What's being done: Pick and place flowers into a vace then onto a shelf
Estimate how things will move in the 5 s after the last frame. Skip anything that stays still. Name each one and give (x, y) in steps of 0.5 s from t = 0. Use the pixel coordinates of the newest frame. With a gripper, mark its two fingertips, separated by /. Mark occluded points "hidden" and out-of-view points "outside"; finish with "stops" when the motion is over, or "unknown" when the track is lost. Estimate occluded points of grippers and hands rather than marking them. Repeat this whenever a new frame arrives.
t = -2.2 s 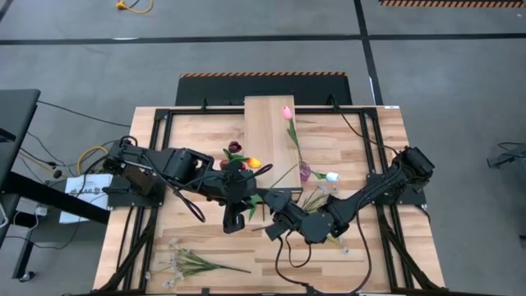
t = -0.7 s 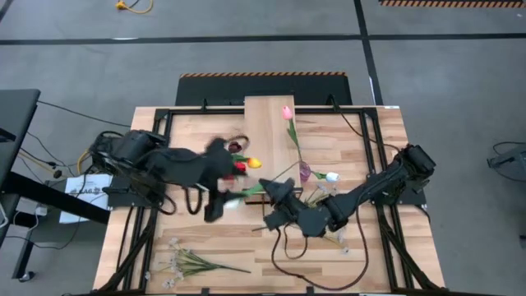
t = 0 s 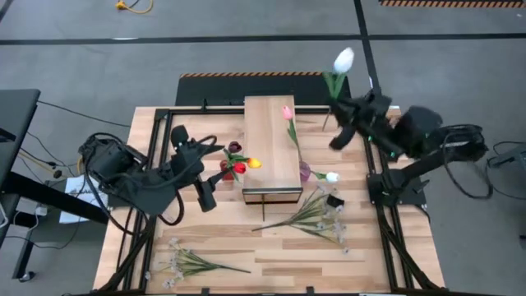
white tulip: (338, 82) (334, 95) (331, 109) (326, 115) (317, 121) (309, 128) (303, 134) (300, 139) (299, 141) (298, 143) (298, 146)
robot's left gripper: (225, 147)/(234, 166) (231, 159)/(240, 177) (221, 175)/(233, 190) (194, 185)/(204, 201) (173, 155)/(180, 171) (182, 177)/(187, 193) stops
robot's right gripper: (324, 95)/(324, 95) (330, 102)/(330, 102) (324, 116)/(324, 116) (319, 122)/(319, 122) (312, 127)/(312, 126) (304, 136)/(304, 136) (298, 144)/(298, 143) (297, 146)/(297, 146) (297, 149)/(297, 148) (296, 153)/(297, 150) (296, 155)/(297, 152)

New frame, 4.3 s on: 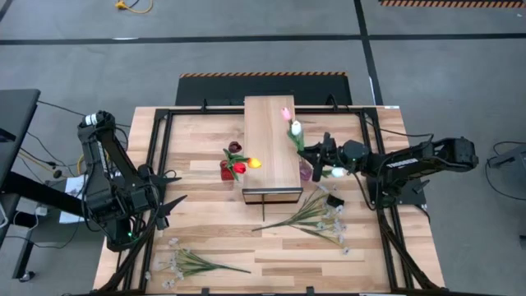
robot's left gripper: (182, 179)/(188, 195) (182, 179)/(188, 195) (182, 179)/(188, 195) (182, 179)/(188, 195) (184, 181)/(189, 197) (183, 178)/(189, 193) (194, 212)/(189, 230) (196, 180)/(187, 197) (213, 187)/(204, 201) (214, 195)/(205, 209) (215, 191)/(208, 206)
robot's right gripper: (297, 151)/(297, 149) (296, 153)/(297, 151) (296, 156)/(297, 151) (296, 160)/(298, 152) (300, 157)/(302, 148) (306, 136)/(311, 126) (316, 131)/(320, 122) (316, 136)/(320, 126) (320, 146)/(322, 134) (314, 178)/(314, 166) (322, 207)/(320, 196)

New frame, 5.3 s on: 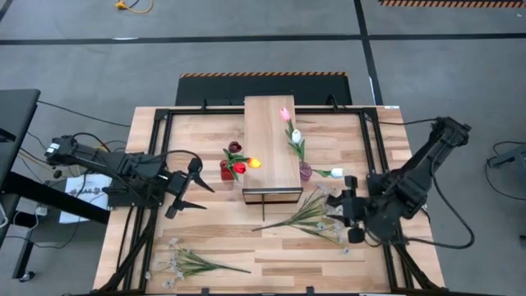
pale blue flower bunch: (311, 219) (311, 219) (311, 219) (310, 219) (310, 220) (309, 220) (307, 232) (306, 233) (304, 233) (300, 231) (296, 228)
robot's left gripper: (215, 193)/(208, 208) (213, 199)/(205, 213) (212, 199)/(204, 214) (212, 201)/(203, 216) (212, 201)/(203, 216) (212, 201)/(203, 215) (212, 201)/(203, 215) (211, 203)/(202, 217) (215, 223)/(203, 235) (232, 233)/(220, 245) (245, 246)/(237, 257)
robot's right gripper: (326, 214)/(325, 204) (323, 231)/(324, 221) (304, 233)/(306, 223) (300, 229)/(303, 221) (299, 228)/(301, 220) (301, 230)/(301, 230) (301, 242)/(301, 242) (302, 248)/(302, 248) (303, 245)/(303, 245) (298, 240)/(298, 240) (292, 237)/(292, 237)

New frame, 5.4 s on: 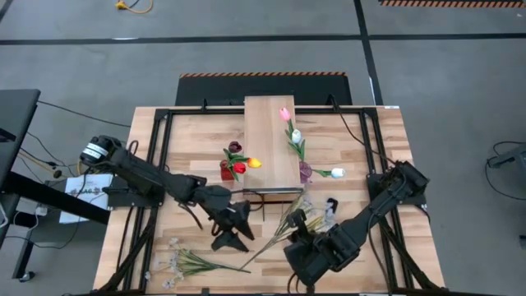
pale blue flower bunch: (293, 228) (287, 222) (281, 217) (279, 215) (279, 214) (280, 214) (278, 215) (258, 207) (212, 185) (179, 145) (167, 133)
robot's left gripper: (254, 240)/(248, 251) (255, 234)/(252, 244) (255, 234)/(252, 244) (253, 236)/(250, 244) (250, 244)/(250, 244) (250, 244)/(250, 245) (246, 243)/(246, 243) (246, 239)/(246, 239) (230, 210)/(229, 211) (209, 157)/(209, 157) (200, 155)/(200, 155)
robot's right gripper: (288, 236)/(288, 236) (283, 233)/(283, 233) (273, 223)/(273, 223) (273, 224)/(273, 224) (272, 225)/(272, 225) (270, 232)/(267, 224) (283, 243)/(279, 233) (298, 271)/(295, 262) (308, 265)/(308, 258) (333, 183)/(336, 176) (347, 192)/(346, 186)

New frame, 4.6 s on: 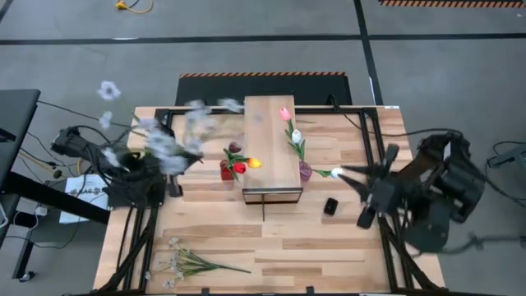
pale blue flower bunch: (173, 136) (167, 134) (180, 132) (196, 126) (205, 125) (207, 124) (208, 125) (209, 134) (213, 141) (218, 143) (221, 144)
robot's left gripper: (205, 155)/(205, 155) (201, 152)/(201, 153) (211, 150)/(211, 150) (220, 149)/(220, 149) (225, 149)/(225, 149) (224, 150)/(224, 151) (225, 151)/(225, 152) (225, 153)/(225, 153) (225, 152)/(226, 155) (226, 154)/(226, 157) (226, 155)/(227, 163)
robot's right gripper: (338, 174)/(341, 168) (350, 184)/(349, 178) (347, 167)/(346, 161) (343, 174)/(342, 169) stops

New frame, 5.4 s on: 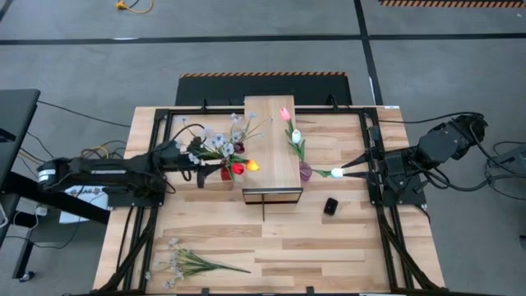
robot's left gripper: (224, 157)/(225, 165) (200, 157)/(203, 164) (194, 173)/(194, 180) (176, 178)/(174, 185) (177, 172)/(174, 180) (191, 192)/(183, 202) (204, 219)/(199, 229) (212, 238)/(208, 248) (216, 261)/(213, 271) (213, 260)/(211, 270) (210, 263)/(209, 272)
robot's right gripper: (342, 175)/(341, 169) (342, 175)/(341, 169) (341, 172)/(340, 167) (340, 168)/(340, 162) (341, 168)/(340, 162) (340, 165)/(340, 160) (338, 168)/(337, 162) (329, 176)/(329, 171) (326, 179)/(325, 174) stops

